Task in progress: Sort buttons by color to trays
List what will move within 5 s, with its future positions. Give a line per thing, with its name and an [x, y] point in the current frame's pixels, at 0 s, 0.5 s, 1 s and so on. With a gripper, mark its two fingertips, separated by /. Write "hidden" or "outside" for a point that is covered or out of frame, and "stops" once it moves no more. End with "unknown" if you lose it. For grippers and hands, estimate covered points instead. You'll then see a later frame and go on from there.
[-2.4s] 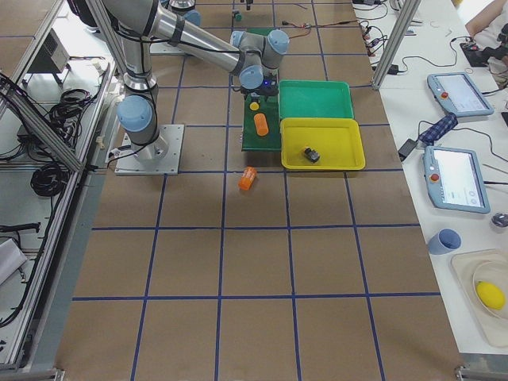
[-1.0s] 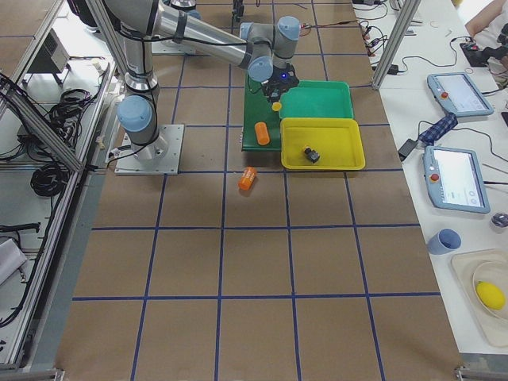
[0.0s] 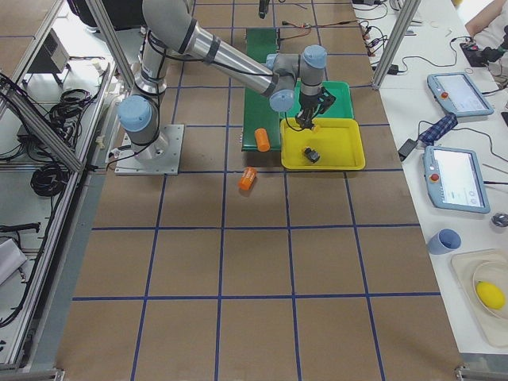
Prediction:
yellow push button: [306, 125] [306, 132] [306, 137] stops
orange cylinder: [262, 140] [268, 158] [272, 173] [273, 177] stops
green push button: [263, 14] hidden hidden hidden [261, 84] [261, 86] [261, 89] [261, 91] [261, 94] [261, 96] [261, 98]
robot's left gripper: [268, 13]/[264, 20] [264, 30]/[263, 39] [264, 29]/[265, 38] [258, 6]/[258, 15] outside/[252, 2] outside outside outside stops
robot's right gripper: [309, 124]/[303, 129] [312, 116]/[301, 128] [295, 97]/[281, 108] [277, 93]/[260, 101] [274, 84]/[256, 91] [270, 87]/[250, 92] [276, 87]/[256, 90] [280, 89]/[260, 91] [275, 91]/[256, 92] [272, 94]/[253, 93] [269, 97]/[250, 96]

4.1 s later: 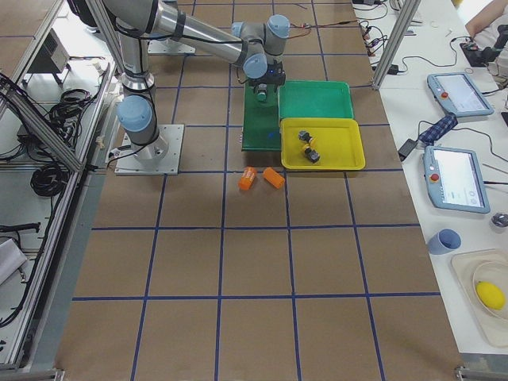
green push button: [261, 94] [261, 97] [261, 99] [264, 100] [282, 95] [295, 95] [302, 101] [308, 105] stops
green push button: hidden hidden hidden hidden hidden [262, 70] [262, 72] [262, 75] [263, 77] [263, 80] [263, 83]
robot's right gripper: [274, 92]/[255, 92] [272, 94]/[253, 94] [269, 97]/[250, 96] [265, 99]/[255, 98] [277, 95]/[269, 96] [307, 92]/[300, 95] [311, 100]/[305, 104] [309, 101]/[305, 107] [316, 91]/[308, 103] [300, 80]/[288, 91] [285, 74]/[270, 84]

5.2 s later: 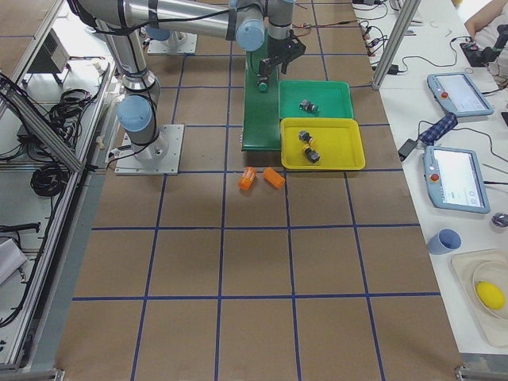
green push button: [263, 84] [263, 87] [263, 90] [263, 93] [263, 95] [263, 98] [263, 101] [263, 103] [263, 105] [264, 108] [267, 110]
robot's right gripper: [283, 74]/[267, 84] [282, 77]/[265, 86] [281, 79]/[263, 87] [280, 84]/[261, 88] [279, 87]/[259, 90] [276, 91]/[256, 94] [272, 97]/[252, 99] [272, 100]/[252, 102] [272, 102]/[253, 104] [272, 105]/[255, 107] [270, 108]/[261, 110]

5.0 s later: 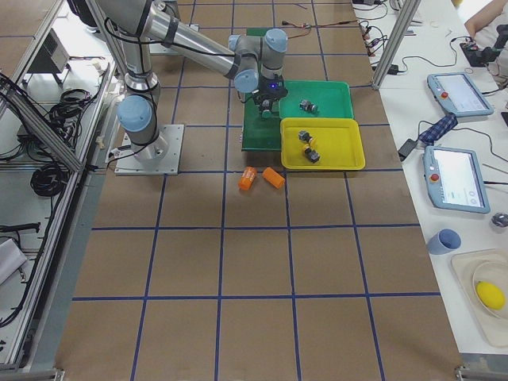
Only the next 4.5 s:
green push button: [266, 110] [284, 103] [296, 99] [294, 102] [293, 105] stops
robot's right gripper: [270, 109]/[261, 110] [286, 99]/[277, 102] [301, 94]/[295, 99] [303, 95]/[299, 101] [310, 90]/[302, 103] [302, 80]/[296, 94] [275, 68]/[273, 83] [264, 62]/[262, 77] stops

